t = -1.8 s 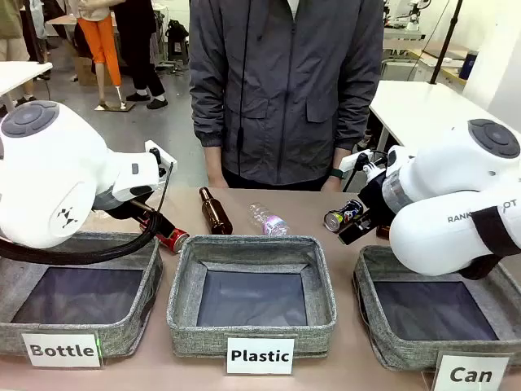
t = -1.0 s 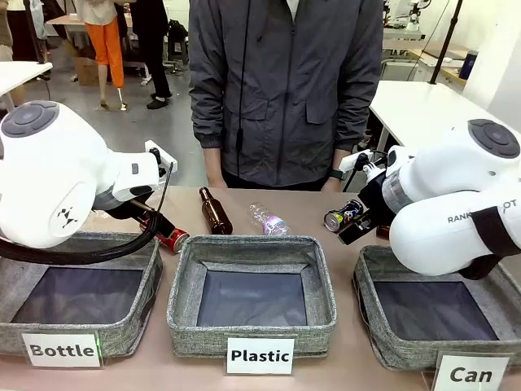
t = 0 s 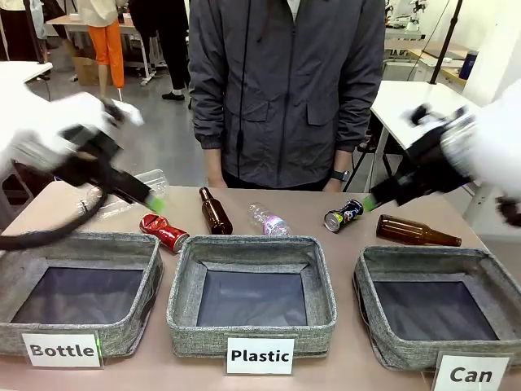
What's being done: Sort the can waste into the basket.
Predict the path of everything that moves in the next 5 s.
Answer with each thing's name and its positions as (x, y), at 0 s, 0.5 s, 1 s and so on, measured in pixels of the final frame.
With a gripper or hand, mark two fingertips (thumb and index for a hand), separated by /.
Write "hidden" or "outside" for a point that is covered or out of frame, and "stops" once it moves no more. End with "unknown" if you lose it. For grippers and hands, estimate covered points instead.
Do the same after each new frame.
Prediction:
small plastic bottle with pink label: (269, 222) (269, 222) (269, 222) (269, 222) (269, 222) (269, 222) (269, 222) (275, 168) (269, 185) (252, 273) (239, 298)
right gripper: (366, 208)/(364, 200) outside outside outside outside outside (462, 237)/(461, 207) (472, 241)/(461, 206) (476, 236)/(456, 201) (471, 223)/(449, 193) outside
hand on the left: (227, 195)/(221, 204) (227, 195)/(221, 204) (227, 195)/(221, 204) (227, 195)/(221, 204) (228, 192)/(223, 202) (243, 181)/(239, 190) (266, 197)/(265, 208) (269, 160)/(280, 179) (263, 169)/(269, 194) (256, 243)/(243, 270) (252, 269)/(255, 291)

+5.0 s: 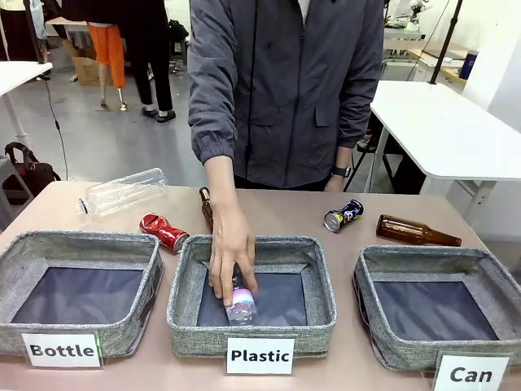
crushed black can: (344, 215) (344, 215) (344, 215) (344, 215) (344, 215) (344, 216) (344, 216) (348, 213) (353, 210) (385, 196) (456, 233)
right gripper: outside (412, 219)/(401, 178) (383, 213)/(366, 181) (375, 214)/(348, 188) (369, 218)/(344, 196) (361, 224)/(342, 203) (354, 229)/(340, 210) (354, 225)/(342, 209) (356, 219)/(346, 205) (388, 207)/(380, 189) (465, 247)/(456, 226)
hand on the left: (252, 269)/(255, 291) (238, 163)/(237, 177) (229, 181)/(225, 191) (232, 188)/(226, 196) (225, 182)/(220, 190) (216, 176)/(211, 184) (206, 170)/(201, 178) (203, 177)/(198, 186) (202, 188)/(197, 197) (209, 189)/(203, 198) (217, 190)/(212, 199)
hand on the right: (324, 194)/(329, 203) (323, 196)/(328, 205) (320, 196)/(325, 205) (320, 195)/(325, 204) (317, 195)/(322, 204) (313, 194)/(317, 203) (309, 193)/(313, 202) (305, 193)/(310, 202) (302, 192)/(307, 201) (308, 193)/(313, 202) (313, 194)/(318, 203)

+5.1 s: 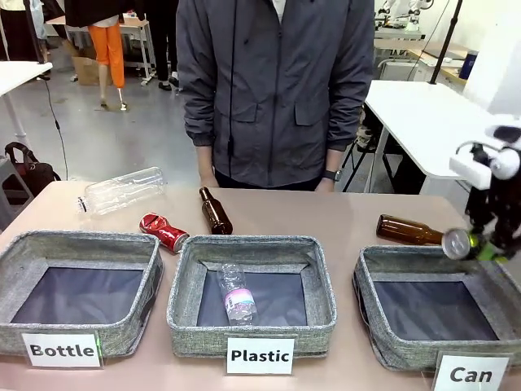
small plastic bottle with pink label: (237, 296) (237, 296) (237, 296) (237, 296) (237, 296) (237, 296) (237, 296) (230, 305) (223, 314) stops
crushed black can: (471, 244) (466, 253) (460, 265) (453, 280) (447, 294) (443, 303) stops
large clear plastic bottle: (123, 192) (123, 192) (140, 177) (184, 139) (227, 100) (259, 123) (275, 237) (274, 286) (267, 289) stops
right gripper: (483, 258)/(473, 236) (478, 269)/(467, 245) (478, 266)/(467, 241) (488, 240)/(473, 219) (497, 214)/(479, 197) (503, 199)/(483, 184) outside outside outside outside outside
hand on the left: (219, 190)/(213, 199) (177, 190)/(149, 188) (162, 176)/(131, 169) (187, 139)/(185, 140) (212, 102)/(239, 111) (244, 122)/(276, 135) (287, 227)/(288, 239) (277, 211)/(273, 220) (228, 140)/(226, 150) (212, 171)/(208, 180) (202, 190)/(196, 199)
hand on the right: (314, 195)/(319, 204) (316, 195)/(321, 204) (318, 195)/(323, 204) (319, 195)/(324, 204) (320, 195)/(325, 204) (321, 194)/(326, 203) (321, 193)/(327, 202) (319, 193)/(324, 202) (313, 194)/(319, 202) (306, 192)/(312, 201) (304, 192)/(310, 201)

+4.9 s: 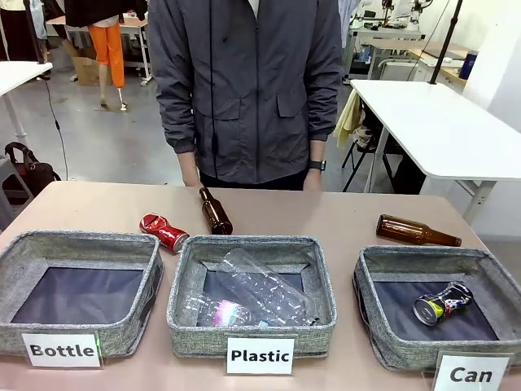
dark brown glass bottle: (216, 213) (216, 213) (216, 213) (216, 213) (217, 214) (252, 161) (266, 128) (251, 131) (124, 223) (80, 296) (81, 296)
left gripper: outside (81, 193)/(89, 174) (98, 220)/(107, 189) (108, 210)/(118, 176) (101, 186)/(113, 153) outside outside outside outside outside outside
hand on the left: (202, 190)/(196, 199) (202, 192)/(196, 201) (215, 192)/(210, 201) (226, 178)/(224, 188) (229, 195)/(224, 203) (255, 149)/(258, 174) (264, 109)/(274, 146) (247, 113)/(260, 151) (140, 213)/(106, 231) (96, 291)/(64, 319) (145, 188)/(124, 207)
hand on the right: (304, 191)/(309, 200) (304, 192)/(310, 201) (311, 193)/(317, 202) (317, 194)/(323, 203) (319, 194)/(325, 203) (319, 194)/(324, 203) (318, 194)/(324, 203) (318, 194)/(324, 203) (318, 194)/(324, 203) (313, 193)/(318, 202) (312, 194)/(318, 203)

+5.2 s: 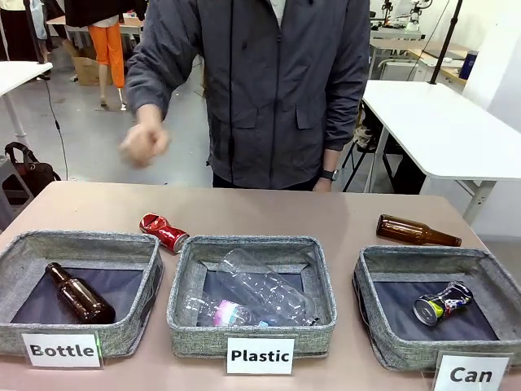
amber glass bottle: (416, 231) (416, 231) (416, 231) (416, 231) (416, 231) (416, 231) (332, 178) (299, 87) (296, 86) (295, 83) (261, 102)
crushed red can: (164, 232) (164, 232) (164, 232) (164, 232) (164, 232) (164, 232) (164, 232) (164, 232) (166, 232) (173, 231) (166, 219)
left gripper: outside outside (80, 169)/(94, 136) (157, 180)/(179, 152) (149, 192)/(179, 167) (146, 199)/(178, 176) (152, 226)/(186, 208) (155, 237)/(190, 220) (155, 236)/(186, 221) (160, 238)/(179, 225) (155, 225)/(172, 212)
hand on the left: (164, 147)/(147, 162) (210, 186)/(203, 193) (207, 190)/(200, 199) (206, 191)/(200, 200) (220, 191)/(214, 200) (225, 191)/(219, 200) (225, 191)/(219, 200) (225, 191)/(219, 200) (274, 86)/(271, 108) (284, 79)/(300, 100) (254, 85)/(280, 115)
hand on the right: (312, 195)/(317, 204) (308, 193)/(314, 202) (306, 192)/(312, 201) (308, 192)/(313, 201) (343, 179)/(346, 190) (395, 236)/(432, 231) (336, 161)/(340, 189) (322, 99)/(283, 96) (317, 97)/(281, 99) (308, 105)/(279, 134) (326, 194)/(331, 203)

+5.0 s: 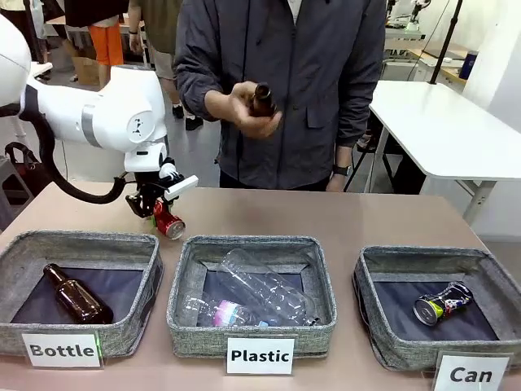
amber glass bottle: (261, 102) (239, 158) (112, 266) (111, 278) stops
crushed red can: (166, 219) (129, 184) (2, 169) hidden hidden hidden hidden (195, 200) (404, 258) (449, 248) (455, 246)
left gripper: (155, 225)/(172, 212) (117, 193)/(133, 179) outside outside outside outside outside (195, 233)/(198, 207) (401, 284)/(395, 260) (450, 270)/(440, 250) (456, 267)/(445, 247)
hand on the left: (254, 85)/(280, 115) (249, 145)/(242, 179) (126, 257)/(91, 271) (140, 248)/(112, 266) (207, 149)/(201, 156) (213, 181)/(208, 187) outside outside outside (217, 192)/(212, 201) (220, 192)/(214, 201)
hand on the right: (326, 194)/(331, 203) (323, 194)/(328, 203) (322, 193)/(328, 202) (321, 193)/(327, 201) (317, 194)/(323, 203) (311, 194)/(317, 203) (308, 193)/(313, 202) (304, 192)/(310, 201) outside outside outside

